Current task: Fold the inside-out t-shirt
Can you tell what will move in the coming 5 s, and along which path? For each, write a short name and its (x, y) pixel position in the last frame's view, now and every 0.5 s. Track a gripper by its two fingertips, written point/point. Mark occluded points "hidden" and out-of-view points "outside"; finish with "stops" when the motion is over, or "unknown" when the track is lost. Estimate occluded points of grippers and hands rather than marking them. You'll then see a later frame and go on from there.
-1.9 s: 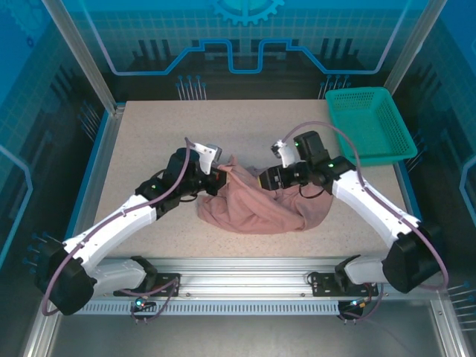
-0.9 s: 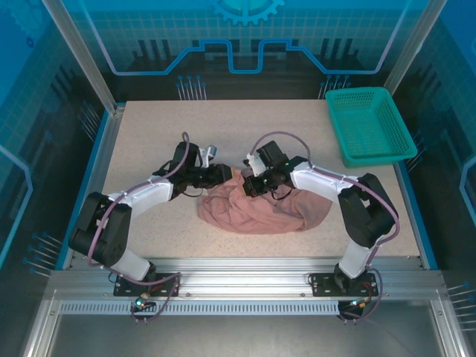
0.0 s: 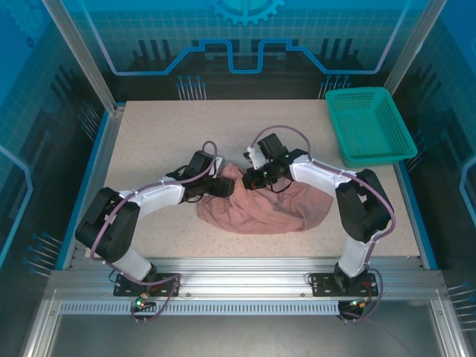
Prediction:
pink t-shirt: (263, 202) (263, 202) (263, 202) (262, 199) (258, 191) (248, 179) (239, 167) (237, 165) (246, 176) (248, 176) (242, 174)
robot's left gripper: (211, 182)/(230, 186) (224, 174)/(234, 178) (226, 172)/(227, 173) (218, 162)/(218, 162) (198, 158)/(198, 158) (193, 160)/(194, 160) (155, 123)/(155, 122) (166, 165)/(167, 165) (170, 167)/(170, 167) (171, 167)/(171, 167) (150, 149)/(150, 149)
robot's right gripper: (244, 186)/(244, 186) (244, 185)/(244, 185) (244, 185)/(244, 185) (245, 185)/(251, 184) (281, 171)/(295, 170) (282, 171)/(282, 171) (315, 108)/(315, 108) (308, 188)/(319, 190) (280, 182)/(293, 180) (282, 174)/(284, 173) (314, 132)/(314, 132)

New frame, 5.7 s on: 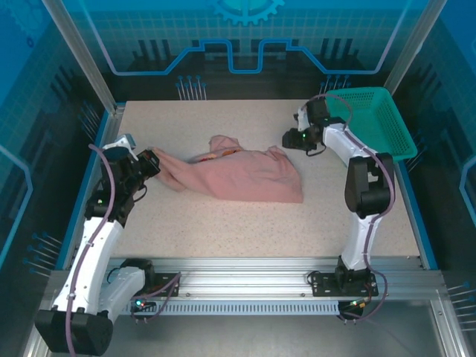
pink t-shirt: (234, 172) (234, 172) (234, 173) (234, 172) (233, 165) (235, 151) (236, 146) (235, 157) (233, 167) stops
robot's left gripper: (153, 155)/(153, 155) (155, 152)/(155, 152) (155, 153)/(156, 153) (155, 153)/(156, 153) (155, 149)/(155, 149) (92, 85)/(92, 85) (91, 57)/(91, 57) (102, 51)/(102, 51) (157, 173)/(157, 173) (163, 180)/(163, 180) (164, 179)/(164, 179)
robot's right gripper: (284, 144)/(293, 146) (288, 169)/(298, 169) (290, 177)/(296, 177) (293, 173)/(293, 173) (306, 136)/(306, 136) (375, 85)/(376, 85) (356, 89)/(356, 89) (327, 88)/(328, 88) (302, 200)/(310, 202) (297, 194)/(307, 196) (294, 186)/(294, 186)

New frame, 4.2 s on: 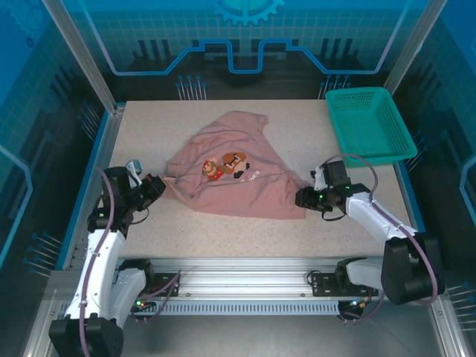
pink t-shirt: (233, 171) (233, 171) (234, 168) (234, 166) (234, 165) (234, 165) (234, 165) (234, 165) (233, 162) (233, 151) (235, 150)
robot's left gripper: (163, 183)/(163, 183) (163, 179)/(163, 179) (162, 178)/(162, 178) (147, 167)/(147, 167) (148, 168)/(148, 168) (149, 167)/(149, 167) (149, 167)/(149, 167) (150, 167)/(150, 167) (150, 168)/(150, 168) (108, 118)/(108, 118) (16, 61)/(17, 61)
robot's right gripper: (297, 201)/(307, 203) (295, 189)/(304, 190) (295, 177)/(296, 177) (307, 166)/(307, 166) (272, 177)/(278, 177) (288, 192)/(297, 191) (289, 195)/(297, 194) (288, 195)/(294, 194) (290, 191)/(290, 191) (331, 125)/(331, 125) (402, 113)/(402, 113)

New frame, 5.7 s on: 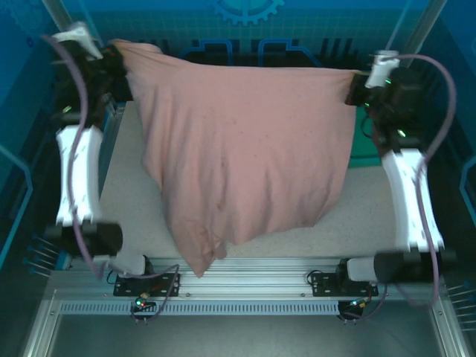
pink t-shirt: (239, 149) (218, 176) (213, 179) (223, 177) (229, 173) (230, 171) (230, 170) (232, 170) (232, 170) stops
robot's left gripper: (113, 49)/(113, 49) (165, 103)/(179, 97) (167, 155)/(181, 144) (175, 177)/(189, 166) (194, 157)/(208, 148) (180, 151)/(195, 142) (172, 137)/(185, 127) (188, 123)/(201, 114) (184, 119)/(199, 108) (172, 148)/(185, 135) (171, 151)/(184, 138)
robot's right gripper: (358, 76)/(358, 76) (307, 111)/(317, 110) (260, 179)/(270, 178) (272, 170)/(280, 172) (290, 166)/(297, 169) (283, 159)/(293, 162) (278, 163)/(287, 165) (278, 158)/(288, 160) (268, 140)/(283, 144) (266, 125)/(278, 134) (282, 126)/(292, 136)

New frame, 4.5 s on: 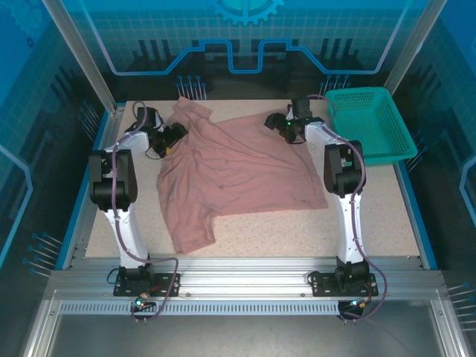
robot's left gripper: (172, 148)/(185, 135) (171, 151)/(184, 138) (173, 144)/(186, 132) (168, 153)/(182, 139) (169, 181)/(183, 166) (162, 189)/(176, 174) (164, 166)/(178, 152) (162, 160)/(175, 146) (153, 163)/(167, 148) (168, 167)/(184, 153) (179, 208)/(197, 196)
robot's right gripper: (266, 125)/(278, 134) (283, 126)/(292, 136) (288, 125)/(299, 134) (280, 149)/(296, 155) (297, 174)/(311, 182) (300, 176)/(313, 184) (295, 177)/(309, 184) (295, 177)/(309, 184) (297, 177)/(310, 184) (303, 186)/(319, 192) (299, 202)/(315, 209)

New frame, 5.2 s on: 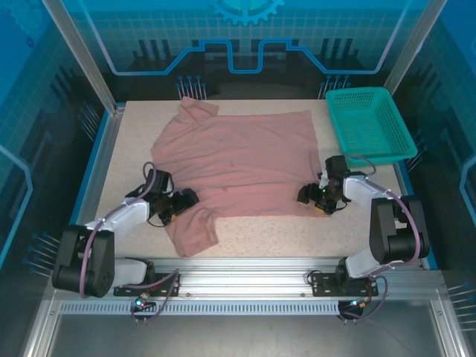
pink t-shirt: (233, 169) (232, 170) (232, 170) (232, 170) (232, 170) (232, 170) (232, 170) (232, 168) (234, 160) (236, 155) (237, 152)
robot's left gripper: (177, 214)/(195, 202) (173, 218)/(192, 205) (173, 202)/(192, 190) (178, 205)/(197, 194) (176, 243)/(197, 237) (168, 257)/(182, 251) (180, 252)/(182, 251) (173, 235)/(173, 235) (173, 193)/(173, 193) (171, 163)/(171, 162) (169, 150)/(170, 150)
robot's right gripper: (300, 202)/(315, 209) (304, 203)/(319, 211) (318, 210)/(334, 217) (325, 214)/(329, 217) (323, 211)/(324, 211) (321, 208)/(322, 208) (324, 208)/(324, 209) (328, 208)/(329, 208) (327, 184)/(327, 184) (320, 173)/(321, 174) (318, 167)/(319, 167)

